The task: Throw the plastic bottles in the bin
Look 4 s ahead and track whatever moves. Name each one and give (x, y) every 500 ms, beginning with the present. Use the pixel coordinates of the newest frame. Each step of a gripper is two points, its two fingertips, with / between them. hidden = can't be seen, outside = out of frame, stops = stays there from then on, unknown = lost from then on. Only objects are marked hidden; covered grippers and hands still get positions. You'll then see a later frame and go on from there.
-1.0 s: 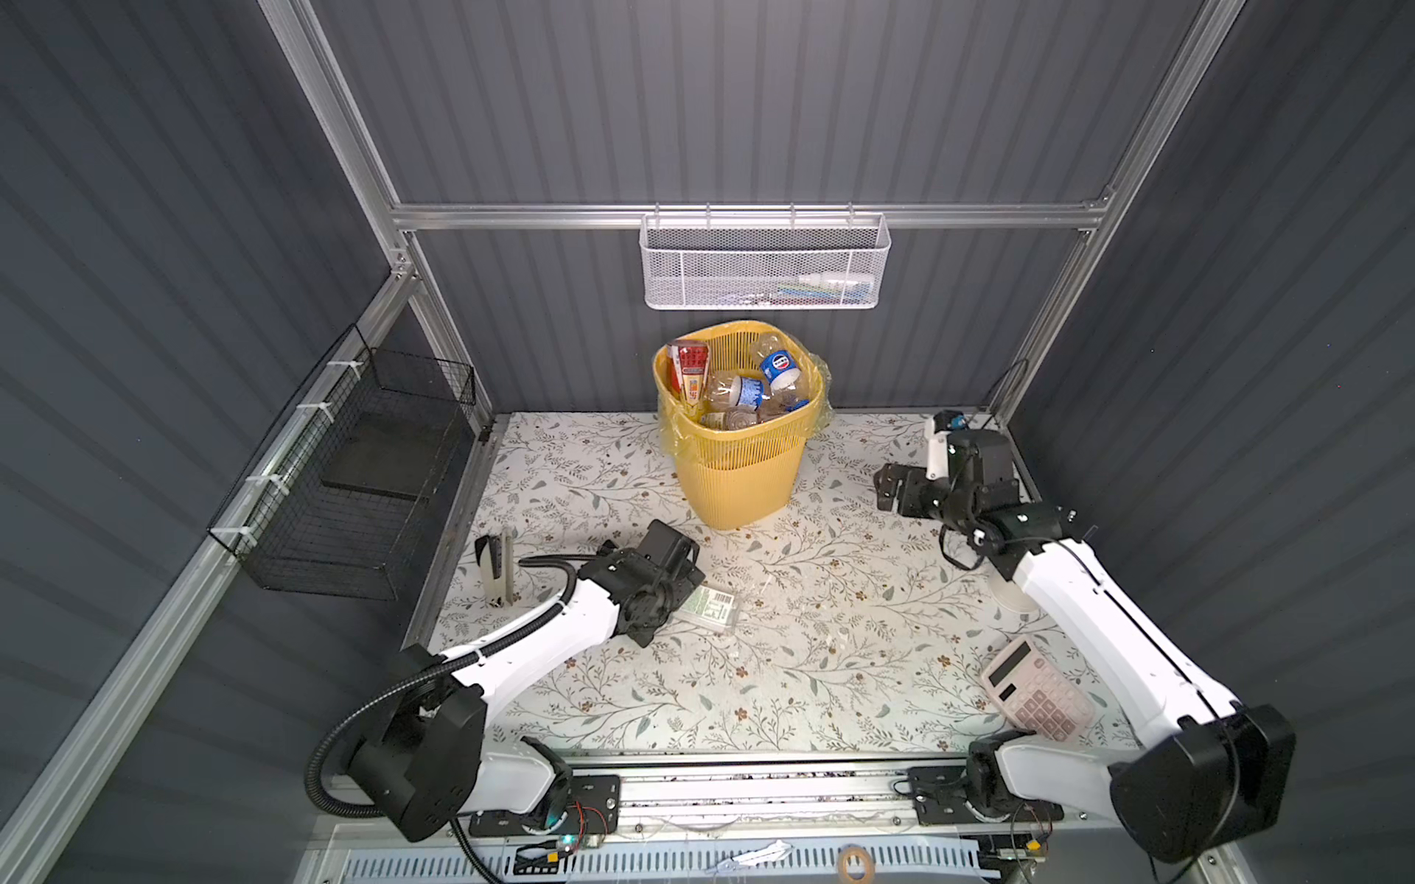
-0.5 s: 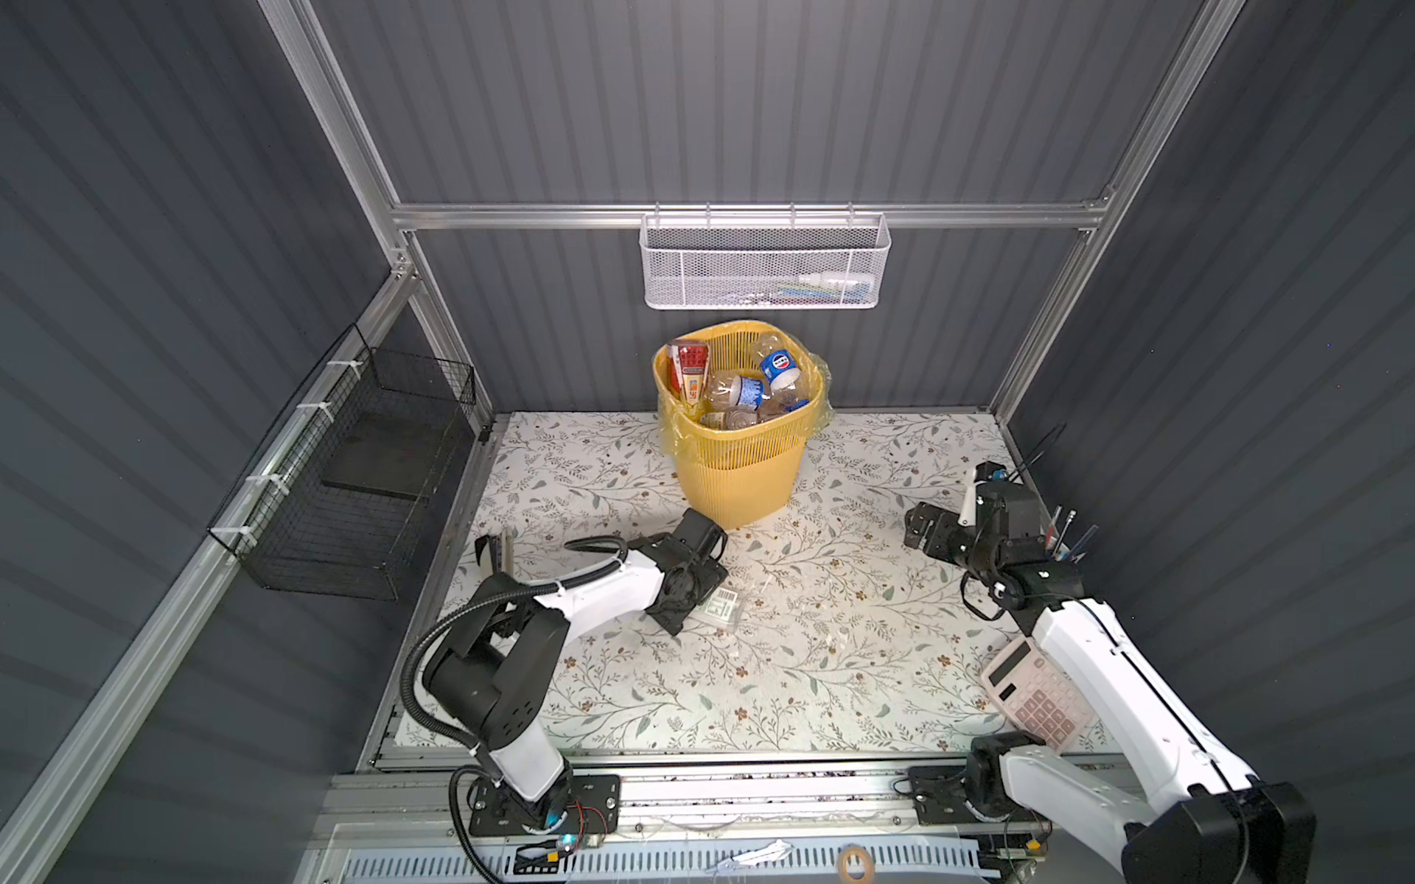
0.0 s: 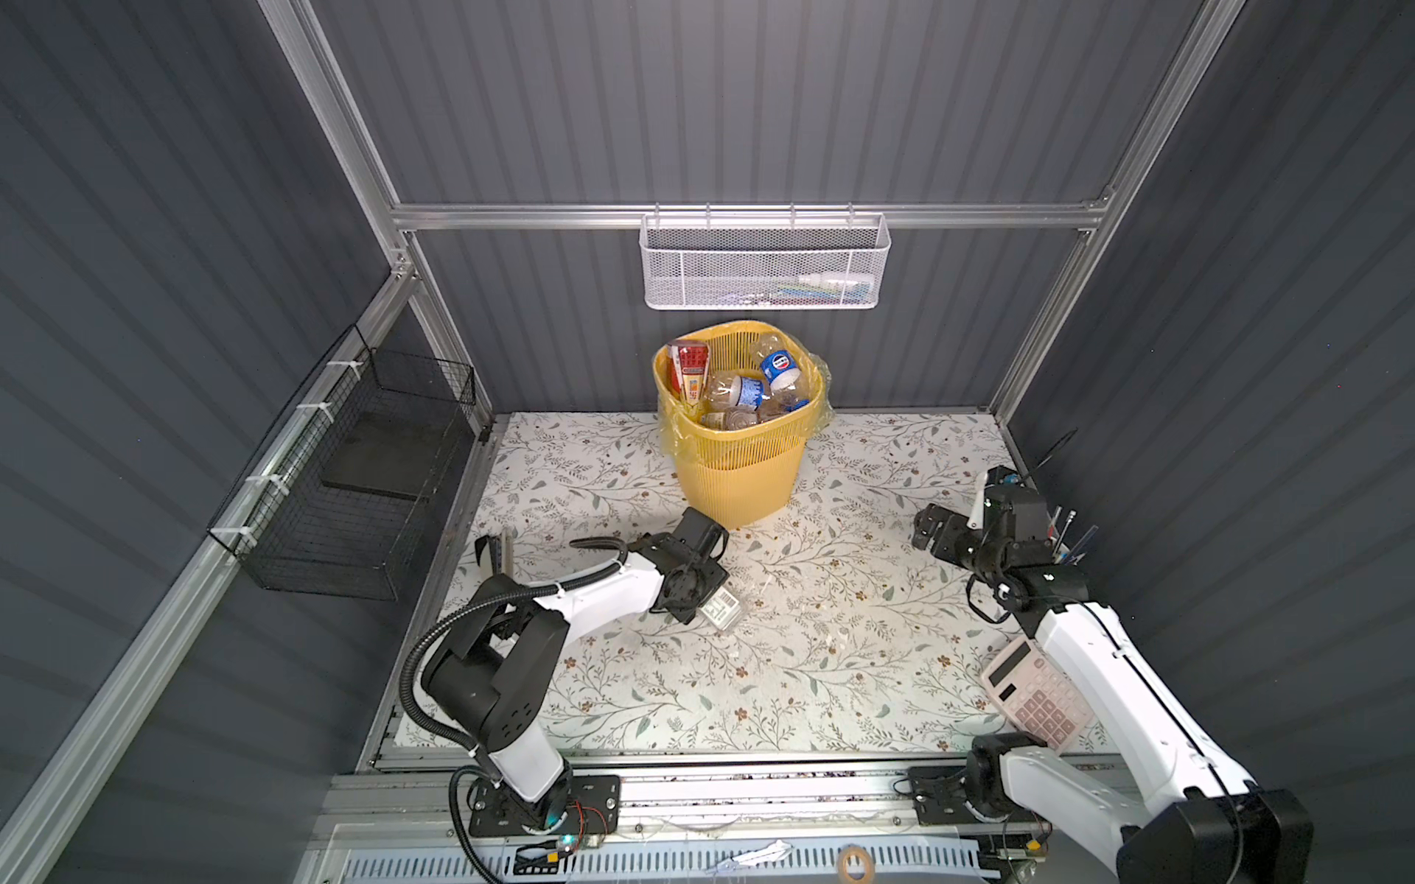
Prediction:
clear plastic bottle with white cap: (705, 599) (678, 454) (696, 361) (735, 366) (725, 382) stops
left gripper: (721, 583)/(694, 617) (681, 458)/(691, 462) (689, 373)/(722, 365) (727, 351)/(749, 370) (696, 378)/(708, 419) (632, 462)/(652, 495) (593, 502)/(618, 515) (584, 530)/(612, 538) (575, 539)/(604, 541)

